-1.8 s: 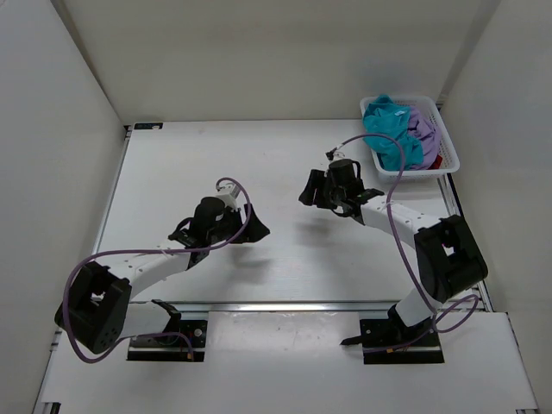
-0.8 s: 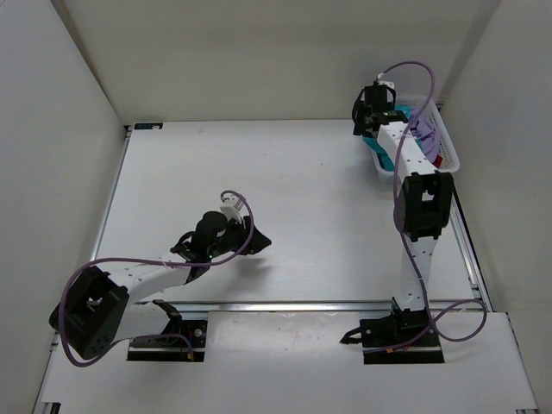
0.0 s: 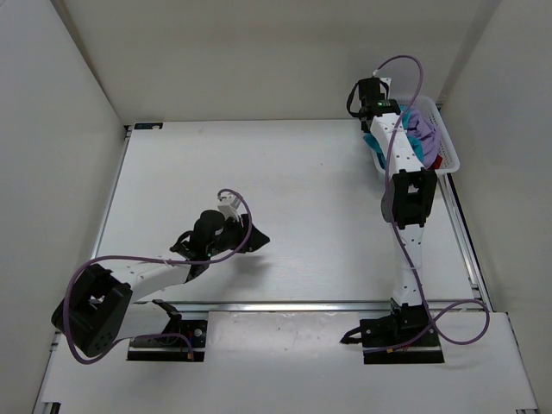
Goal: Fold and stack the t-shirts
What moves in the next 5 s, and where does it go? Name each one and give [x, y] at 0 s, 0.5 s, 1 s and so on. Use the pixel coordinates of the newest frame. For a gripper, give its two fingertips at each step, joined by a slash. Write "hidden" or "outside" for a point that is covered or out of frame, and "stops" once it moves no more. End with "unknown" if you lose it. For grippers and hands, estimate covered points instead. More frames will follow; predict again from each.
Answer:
teal t-shirt: [392, 136] [392, 136] [380, 120] [324, 177] [303, 221] [302, 224] stops
robot's left gripper: [262, 238]/[269, 238] [261, 238]/[268, 238] [256, 233]/[263, 232] [221, 211]/[228, 207] [220, 223]/[228, 218] [216, 230]/[225, 225] [216, 230]/[225, 225] [217, 229]/[225, 225] [208, 230]/[217, 224] [194, 236]/[204, 227] [203, 226]/[209, 221]
robot's right gripper: [377, 131]/[381, 131] [378, 131]/[381, 131] [348, 78]/[351, 78] [384, 72]/[387, 72] [347, 174]/[350, 176] [322, 194]/[324, 195] [277, 271]/[289, 268] [277, 274]/[284, 273] [306, 263]/[308, 263] [350, 257]/[352, 257] [344, 264]/[346, 264]

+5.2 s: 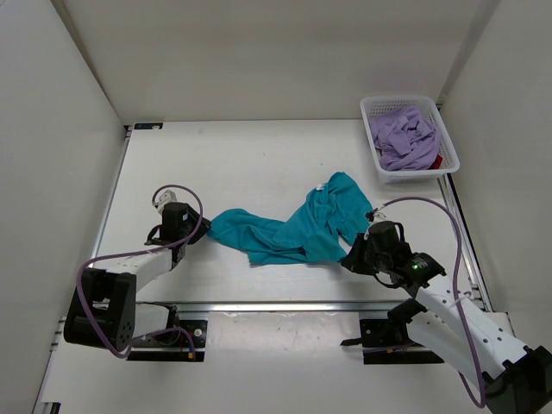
teal t-shirt: [300, 225] [300, 224] [297, 211] [293, 162] [279, 152] [264, 145] [254, 147] [266, 200] [266, 193] [265, 188] [265, 187]
robot's left gripper: [202, 227]/[209, 222] [204, 226]/[204, 226] [190, 156]/[190, 156] [148, 110]/[148, 110] [173, 128]/[173, 128] [133, 53]/[133, 53] [168, 183]/[168, 183] [176, 238]/[176, 238] [173, 217]/[173, 217] [178, 205]/[178, 205] [169, 214]/[174, 206]
robot's right gripper: [342, 263]/[345, 264] [340, 262]/[343, 263] [355, 187]/[357, 188] [404, 86]/[408, 87] [355, 93]/[358, 94] [384, 10]/[387, 11] [358, 203]/[360, 204] [350, 256]/[352, 257] [344, 213]/[347, 214] [334, 180]/[336, 180] [340, 197]/[347, 199]

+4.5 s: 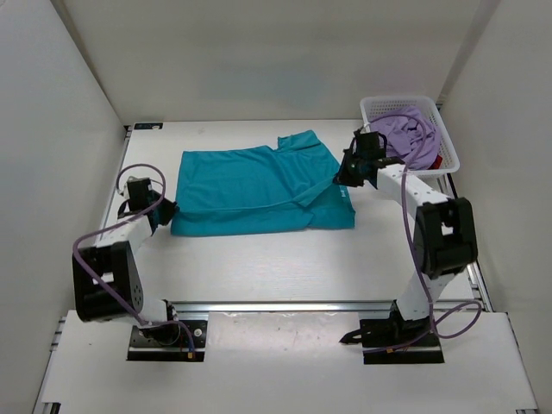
teal t-shirt: [265, 188] [265, 187] [265, 187] [265, 186] [268, 197] [272, 207] stops
robot's left gripper: [177, 208]/[177, 208] [172, 209]/[177, 201] [174, 235]/[179, 227] [179, 226]/[179, 226] [174, 234]/[174, 234] [171, 253]/[179, 239] [221, 232]/[225, 229] [237, 232]/[241, 230] [238, 231]/[242, 228] [237, 231]/[242, 229] [234, 239]/[237, 236]
robot's right gripper: [335, 181]/[337, 182] [334, 184]/[347, 189] [353, 225]/[362, 230] [349, 221]/[351, 222] [359, 234]/[361, 235] [362, 247]/[371, 255] [327, 221]/[329, 222] [308, 219]/[316, 220] [300, 214]/[302, 214] [296, 209]/[303, 208] [332, 242]/[334, 242]

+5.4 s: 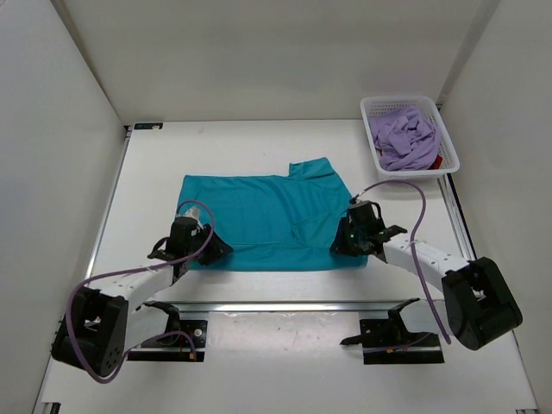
teal t-shirt: [269, 220] [269, 220] [269, 220] [269, 220] [269, 220] [269, 220] [269, 219] [270, 219] [270, 220] [270, 226] [269, 233]
robot's left gripper: [226, 252]/[231, 248] [217, 187]/[217, 187] [182, 173]/[184, 172] [182, 176]/[189, 171] [185, 175]/[185, 175] [185, 178]/[185, 178] [185, 175]/[185, 175] [187, 177]/[187, 177] [187, 175]/[187, 175] [182, 181]/[182, 181] [174, 187]/[174, 187]
robot's right gripper: [331, 248]/[336, 249] [320, 173]/[322, 173] [318, 177]/[320, 178] [315, 177]/[317, 178] [317, 176]/[320, 177] [325, 161]/[332, 164] [322, 156]/[329, 158] [322, 149]/[324, 150] [328, 156]/[330, 156] [342, 177]/[345, 178] [351, 200]/[354, 201]

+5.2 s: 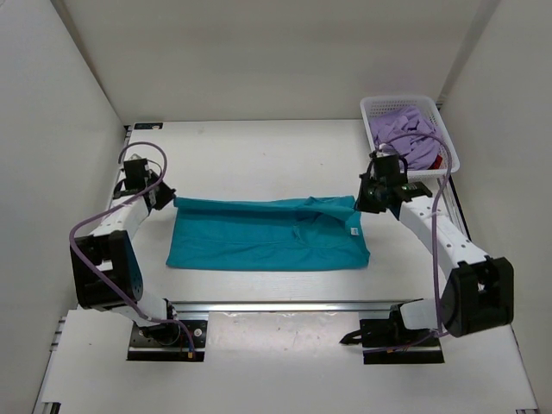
teal t-shirt: [269, 235] [270, 238] [270, 238] [271, 240] [269, 258] [266, 257] [267, 248] [270, 231] stops
robot's left gripper: [173, 195]/[173, 195] [167, 224]/[170, 220] [213, 200]/[217, 197] [227, 220]/[229, 218] [229, 216]/[232, 214] [247, 226]/[250, 224] [237, 219]/[239, 217] [230, 201]/[232, 197] [238, 225]/[240, 222] stops
robot's right gripper: [355, 207]/[358, 208] [351, 244]/[353, 244] [331, 224]/[334, 224] [309, 226]/[311, 226] [303, 253]/[308, 251] [347, 245]/[356, 247] [351, 232]/[353, 233] [349, 174]/[359, 179] [309, 208]/[313, 208] [308, 216]/[316, 215] [303, 225]/[309, 224]

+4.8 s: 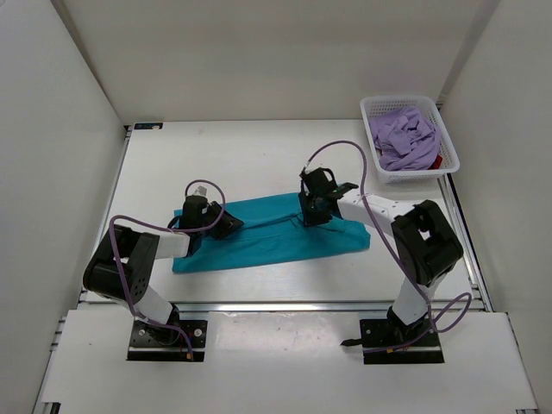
teal t-shirt: [271, 232] [271, 232] [271, 232] [271, 232] [271, 232] [273, 233] [272, 233] [267, 225] [269, 208] [273, 195] [273, 195]
robot's left gripper: [240, 225]/[242, 222] [240, 225]/[242, 222] [240, 225]/[243, 223] [241, 224]/[243, 222] [239, 221]/[242, 219] [242, 218]/[244, 216] [229, 226]/[231, 223] [246, 216]/[249, 214] [242, 222]/[246, 220] [232, 227]/[236, 225] [228, 222]/[232, 219]
robot's right gripper: [305, 225]/[311, 224] [305, 224]/[312, 222] [306, 223]/[308, 223] [302, 225]/[304, 225] [291, 234]/[299, 231] [316, 228]/[318, 228] [330, 226]/[334, 226] [316, 208]/[318, 208] [298, 155]/[300, 156] [295, 121]/[299, 121] [277, 240]/[286, 240]

